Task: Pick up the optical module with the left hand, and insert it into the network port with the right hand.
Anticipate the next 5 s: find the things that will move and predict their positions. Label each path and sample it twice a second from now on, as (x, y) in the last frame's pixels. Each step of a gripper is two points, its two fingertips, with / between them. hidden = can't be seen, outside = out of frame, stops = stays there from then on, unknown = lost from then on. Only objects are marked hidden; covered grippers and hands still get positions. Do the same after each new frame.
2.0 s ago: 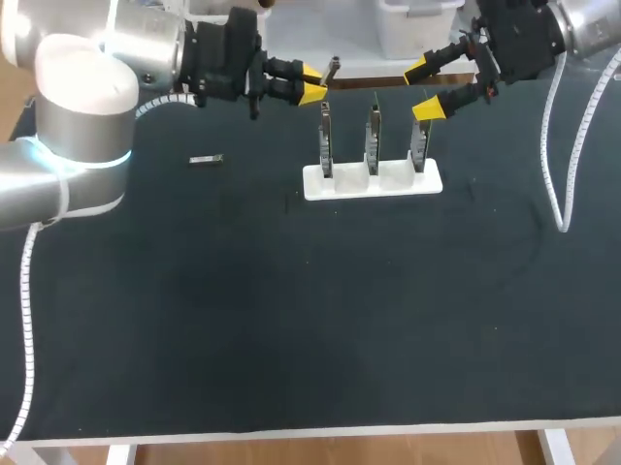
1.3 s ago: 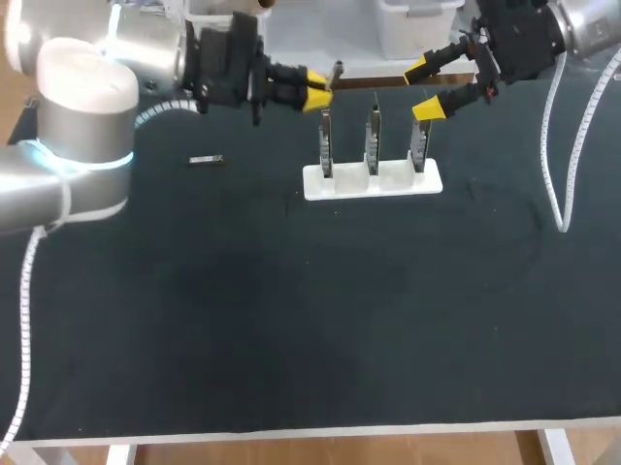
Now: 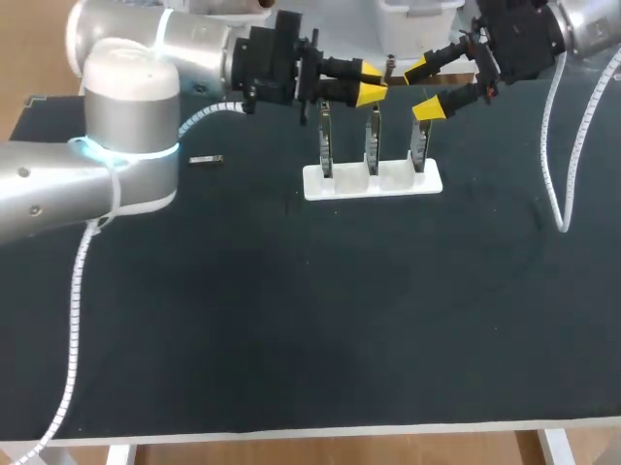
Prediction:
silver optical module: (388, 71) (396, 78) (397, 80) (401, 79) (403, 81) (402, 84) (401, 85) (401, 85) (404, 79) (402, 79) (398, 75)
robot's left gripper: (384, 82)/(384, 89) (400, 91)/(399, 98) (391, 95)/(390, 101) (397, 93)/(396, 99) (400, 93)/(399, 100) (396, 98)/(396, 105) (396, 99)/(396, 105) (396, 99)/(396, 105) (400, 91)/(399, 97) (396, 92)/(396, 98) (391, 89)/(391, 95)

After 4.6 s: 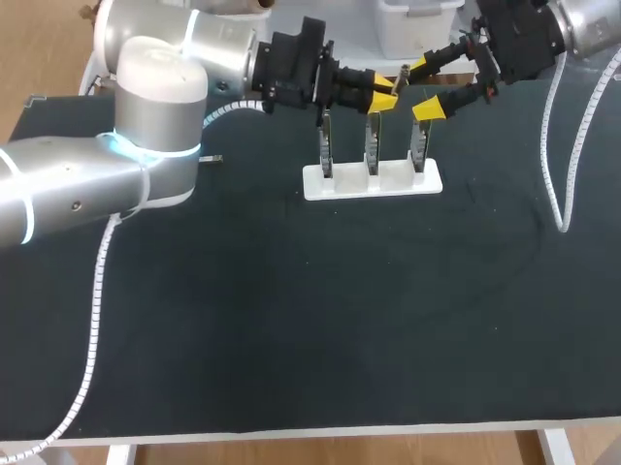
silver optical module: (401, 79) (397, 74) (399, 71) stops
robot's right gripper: (415, 111)/(407, 79) (415, 111)/(407, 79) (415, 111)/(407, 79) (415, 111)/(407, 79) (417, 98)/(408, 61) (402, 87)/(393, 48) (393, 84)/(383, 47) (393, 83)/(382, 46) (393, 83)/(382, 46) (389, 69)/(386, 58) (389, 67)/(387, 61)

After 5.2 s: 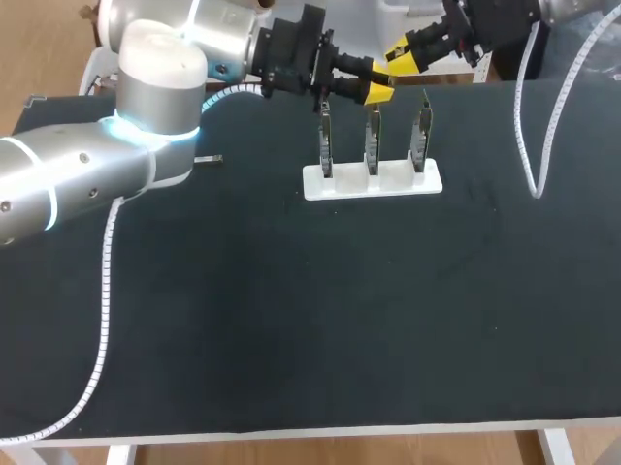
silver optical module: (396, 66) (395, 66) (395, 66) (395, 66) (395, 66) (395, 66) (395, 66) (395, 66) (394, 67) (392, 75) (391, 79)
robot's left gripper: (392, 82)/(391, 91) (395, 65)/(390, 108) (394, 66)/(389, 110) (387, 68)/(381, 109) (368, 70)/(365, 110) (362, 68)/(361, 109) (362, 69)/(360, 110) (363, 66)/(362, 106) (358, 66)/(358, 105) stops

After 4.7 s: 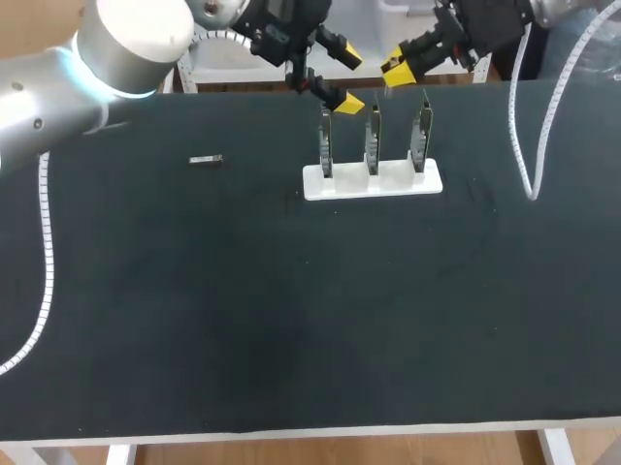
silver optical module: (391, 78) (390, 80) (389, 87) (387, 90) (386, 92) (385, 94) (383, 90) (381, 86) stops
robot's right gripper: (385, 78)/(383, 73) (390, 81)/(387, 76) (384, 87)/(381, 82) (381, 91)/(379, 87) (381, 93)/(379, 88) (381, 95)/(378, 90) (379, 93)/(376, 89) (372, 88)/(369, 83) stops

